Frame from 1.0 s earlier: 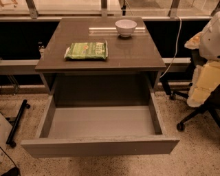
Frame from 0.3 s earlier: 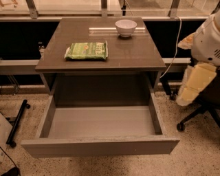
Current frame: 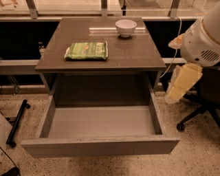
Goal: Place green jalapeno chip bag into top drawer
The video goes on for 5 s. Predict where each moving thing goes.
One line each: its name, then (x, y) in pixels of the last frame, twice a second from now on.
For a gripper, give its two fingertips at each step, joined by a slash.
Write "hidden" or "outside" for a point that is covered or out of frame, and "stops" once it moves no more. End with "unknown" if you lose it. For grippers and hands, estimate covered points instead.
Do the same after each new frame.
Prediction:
robot gripper with yellow fingers: (169, 101)/(170, 45) (141, 91)/(144, 43) (129, 85)/(131, 41) (121, 81)/(124, 41) (113, 77)/(121, 39) (105, 70)/(115, 35) (96, 64)/(106, 32) (90, 63)/(100, 33) (88, 64)/(97, 37) (86, 64)/(93, 41) (87, 60)/(90, 46)

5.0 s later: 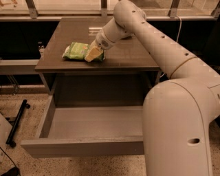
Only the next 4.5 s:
green jalapeno chip bag: (84, 52) (84, 51) (87, 54) (90, 68) (93, 95) (93, 113) (91, 117) (92, 119) (95, 127) (95, 127)
robot gripper with yellow fingers: (87, 60)/(90, 46) (89, 55)/(90, 48) (91, 54)/(91, 49) (95, 64)/(95, 59) (98, 91)/(98, 85) (98, 108)/(98, 103) (96, 114)/(97, 109) (95, 114)/(96, 107) (92, 120)/(97, 106) (94, 130)/(103, 95)

